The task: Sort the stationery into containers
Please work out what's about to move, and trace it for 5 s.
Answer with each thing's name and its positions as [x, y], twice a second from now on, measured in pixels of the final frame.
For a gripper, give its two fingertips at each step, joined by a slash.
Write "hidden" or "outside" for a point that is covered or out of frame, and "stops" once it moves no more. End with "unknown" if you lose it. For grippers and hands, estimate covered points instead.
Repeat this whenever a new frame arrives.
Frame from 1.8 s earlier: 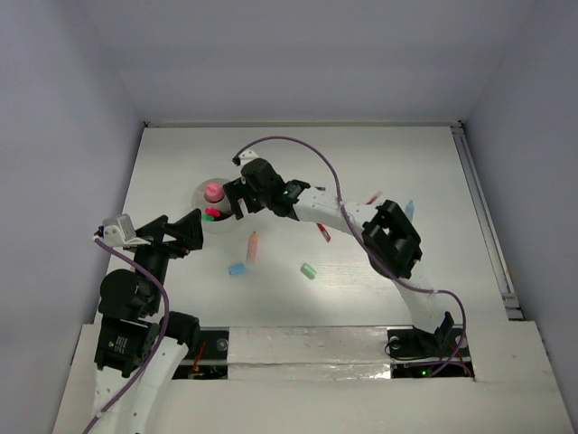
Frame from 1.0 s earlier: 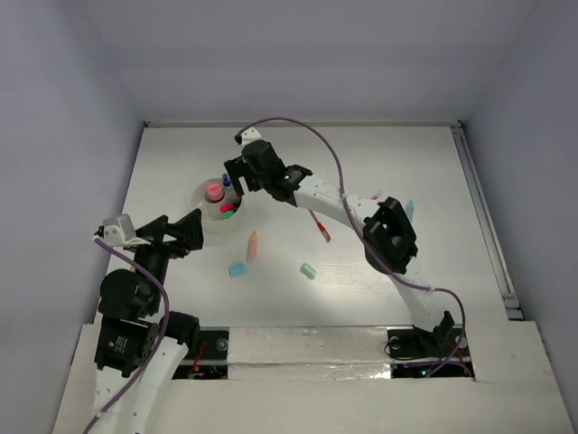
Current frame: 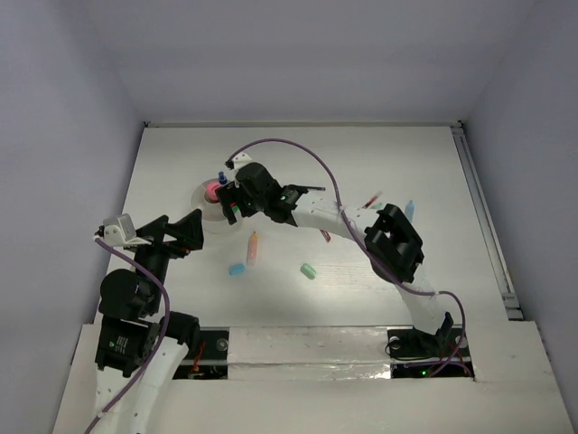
orange highlighter: [252, 248] [252, 248] [252, 248] [252, 248] [252, 248] [254, 248] [270, 269] [304, 321] [343, 397] [362, 426] [366, 432]
left gripper: [165, 215]/[199, 209] [166, 215]/[199, 209] [166, 215]/[200, 210] [169, 215]/[200, 210] [176, 215]/[201, 212] [180, 214]/[202, 213] [182, 214]/[204, 213] [186, 213]/[208, 213] [200, 213]/[221, 215] [213, 213]/[231, 216] [259, 244]/[269, 251]
right gripper: [232, 223]/[247, 216] [234, 222]/[248, 215] [236, 221]/[250, 214] [241, 224]/[255, 218] [250, 241]/[264, 235] [255, 250]/[267, 246] [259, 247]/[268, 245] [270, 241]/[279, 240] [281, 233]/[290, 232] [293, 235]/[303, 234] [319, 222]/[328, 223]

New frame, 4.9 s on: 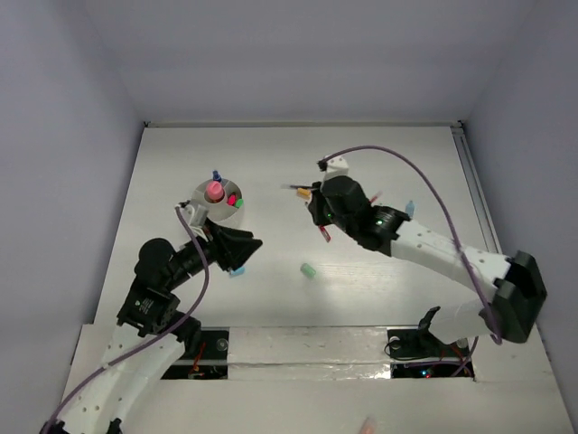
orange highlighter: [366, 432] [366, 432] [366, 432] hidden hidden hidden hidden hidden hidden hidden [277, 227]
left gripper: [252, 233]/[262, 242] [308, 315]/[320, 310] [354, 346]/[349, 326] [368, 380]/[369, 360] [370, 398]/[378, 382] [370, 408]/[382, 386] [372, 417]/[383, 404] [368, 404]/[375, 398] [339, 333]/[345, 329] [296, 255]/[300, 254] [275, 220]/[279, 221]
right gripper: [316, 225]/[326, 224] [337, 199]/[344, 216] [352, 190]/[356, 215] [364, 190]/[371, 216] [367, 185]/[376, 213] [379, 174]/[396, 209] [387, 176]/[407, 214] [393, 181]/[414, 221] [373, 189]/[393, 224] [339, 208]/[359, 236] [309, 220]/[320, 242]

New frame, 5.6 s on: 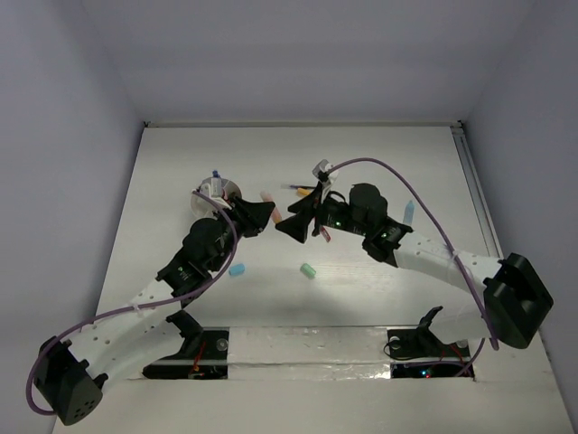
orange highlighter: [273, 210] [277, 207] [283, 215] [288, 235] [287, 244] [287, 252] [277, 242] [257, 220] [259, 211] [262, 209] [272, 208]
left gripper: [272, 203]/[275, 204] [272, 204]/[275, 205] [270, 214]/[275, 215] [274, 234]/[281, 238] [279, 245]/[288, 250] [281, 246]/[287, 250] [271, 237]/[274, 241] [249, 217]/[251, 221] [250, 208]/[252, 212] [253, 206]/[256, 210] [252, 212]/[260, 216]
right gripper: [288, 209]/[275, 227] [281, 211]/[275, 221] [286, 223]/[285, 228] [295, 242]/[296, 247] [295, 249]/[297, 255] [291, 255]/[293, 261] [286, 240]/[290, 260] [282, 218]/[279, 235] [272, 201]/[272, 218] [264, 200]/[264, 212] [275, 201]/[273, 207]

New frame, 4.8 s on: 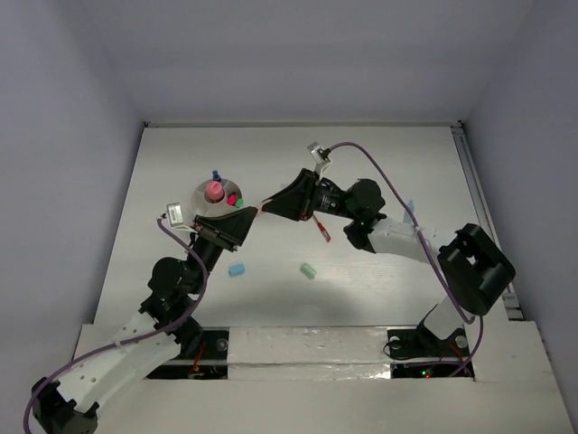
orange highlighter: [262, 208] [286, 207] [284, 216] [282, 225] [276, 229] [259, 217] [251, 207] stops
left gripper: [254, 206]/[257, 210] [248, 220]/[264, 225] [261, 226]/[272, 232] [274, 233]/[281, 238] [279, 236]/[283, 241] [264, 228]/[268, 231] [256, 219]/[261, 222] stops
right gripper: [263, 202]/[262, 209] [293, 200]/[291, 203] [287, 207]/[288, 212] [282, 214]/[286, 222] [280, 217]/[285, 225] [292, 201]/[297, 206] [301, 193]/[311, 200] [294, 188]/[304, 198] [294, 193]/[303, 202] [295, 195]/[302, 202] [293, 192]/[297, 197]

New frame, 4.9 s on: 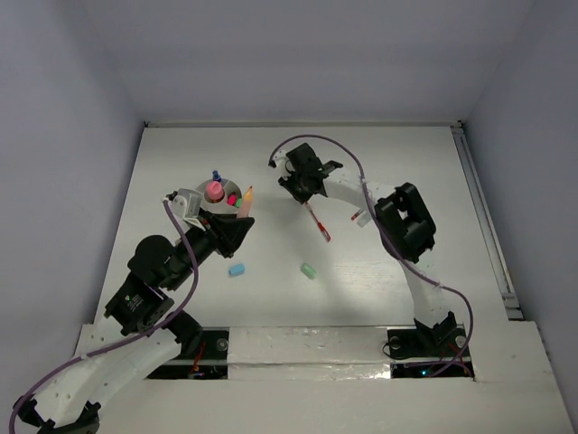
orange highlighter: [245, 206] [258, 208] [271, 207] [279, 207] [281, 206] [285, 205] [287, 202] [289, 199] [290, 198] [289, 197] [289, 193]
orange highlighter cap: hidden [283, 170] [283, 170] [285, 166] [291, 161] [294, 163] stops
left gripper: [251, 217]/[255, 220] [264, 219]/[268, 222] [276, 217]/[281, 220] [284, 216]/[289, 220] [287, 216]/[292, 220] [291, 214]/[295, 218] [293, 211]/[297, 215] [294, 208]/[298, 212] [295, 208]/[299, 212] [295, 206]/[299, 211] [295, 202]/[299, 206]
right gripper: [296, 198]/[302, 203] [280, 168]/[278, 172] [282, 167]/[280, 171] [285, 162]/[284, 166] [291, 157]/[290, 161] [294, 159]/[293, 163] stops

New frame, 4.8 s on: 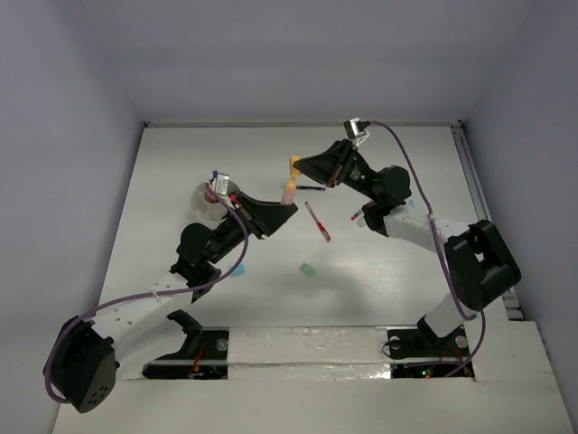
orange highlighter: [288, 195] [291, 190] [290, 187] [293, 186] [291, 192] [286, 193] [286, 193] [284, 198] [280, 200] [262, 201] [256, 202]
orange highlighter cap: [294, 165] [292, 167] [294, 166] [296, 165] [292, 171] [294, 174] [295, 175] [294, 179] [289, 182] [267, 181] [261, 181]
left gripper: [294, 203]/[298, 208] [297, 199]/[301, 203] [296, 194]/[300, 200] [300, 194]/[303, 199] [299, 200]/[303, 205] [293, 201]/[295, 206] [293, 201]/[295, 207] [291, 205]/[293, 211] [286, 208]/[289, 214] [269, 209]/[272, 214] [262, 210]/[266, 215]
right gripper: [294, 162]/[294, 166] [292, 163]/[291, 167] [294, 163]/[294, 167] [296, 162]/[294, 166] [293, 167]/[291, 172] [295, 173]/[294, 177] [294, 175]/[293, 180] [292, 181]/[290, 186] [288, 185]/[286, 190] [267, 188]/[264, 196] [262, 203]/[252, 225]

